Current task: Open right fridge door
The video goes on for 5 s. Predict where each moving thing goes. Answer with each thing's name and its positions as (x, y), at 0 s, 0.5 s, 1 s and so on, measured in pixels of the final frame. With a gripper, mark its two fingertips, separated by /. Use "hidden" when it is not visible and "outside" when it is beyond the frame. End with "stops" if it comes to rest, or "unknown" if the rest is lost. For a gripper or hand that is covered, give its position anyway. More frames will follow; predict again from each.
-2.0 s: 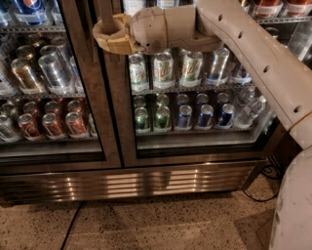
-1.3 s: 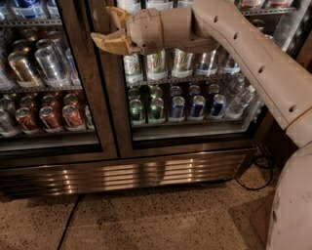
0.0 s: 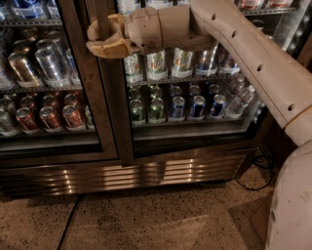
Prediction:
robot gripper: (89, 32)/(87, 44) (88, 29)/(90, 57) (90, 29)/(89, 35) (90, 29)/(89, 35) (89, 28)/(88, 34) (90, 29)/(89, 35) (90, 30)/(89, 36) (90, 31)/(89, 37) (91, 32)/(90, 38) (91, 33)/(89, 40) (91, 34)/(90, 41)

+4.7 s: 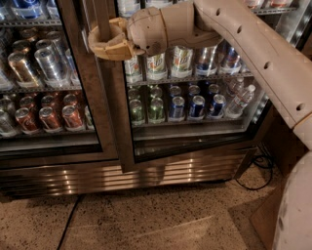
robot gripper: (91, 34)/(89, 40) (91, 35)/(90, 41) (92, 36)/(91, 42) (92, 36)/(90, 43) (92, 38)/(91, 44) (92, 38)/(91, 45) (92, 38)/(90, 45) stops

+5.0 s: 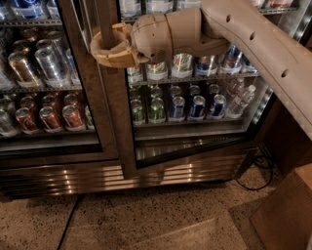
robot gripper: (93, 40)/(91, 47) (92, 38)/(97, 77) (92, 37)/(100, 88) (95, 39)/(102, 88) (100, 41)/(105, 86) (101, 41)/(105, 86) (101, 41)/(105, 86) (105, 38)/(113, 96) (110, 34)/(118, 101) (121, 31)/(125, 105) (143, 36)/(140, 108)

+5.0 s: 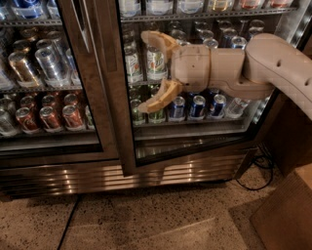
steel-framed glass fridge door: (199, 81) (199, 82) (200, 83) (200, 83) (200, 83) (200, 83) (200, 85) (201, 87) (202, 88) stops
robot gripper: (143, 36)/(140, 108) (155, 38)/(149, 110) (168, 40)/(158, 112) (165, 37)/(157, 111) (164, 34)/(158, 109) (162, 37)/(157, 114) (162, 52)/(155, 131) (163, 68)/(155, 148) (164, 87)/(155, 168) (163, 101)/(155, 184) (157, 102)/(152, 186)

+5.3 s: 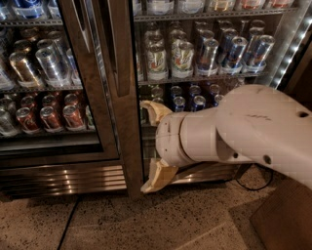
steel-framed glass fridge door: (203, 90) (203, 91) (203, 91) (203, 90) (202, 89) (202, 89) (203, 90) (204, 91) (205, 93) (206, 95) (207, 95)
robot gripper: (141, 104)/(142, 190) (141, 105)/(143, 190) (139, 105)/(142, 190) (142, 106)/(144, 185) (144, 106)/(147, 181) (147, 107)/(149, 178) (147, 108)/(151, 182) (145, 119)/(149, 197) (141, 135)/(148, 216) (145, 144)/(149, 224) (145, 152)/(148, 222)

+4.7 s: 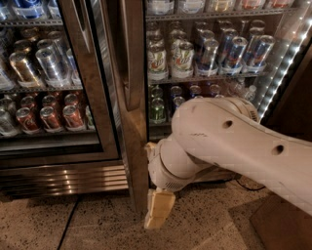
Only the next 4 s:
steel-framed glass fridge door: (207, 95) (207, 95) (207, 96) (208, 95) (209, 94) (212, 91) (241, 98) (272, 108) (281, 116)
robot gripper: (147, 147)/(149, 227) (144, 155)/(147, 220) (142, 163)/(144, 213) (140, 171)/(143, 205) (141, 178)/(142, 195) (141, 183)/(142, 189) stops

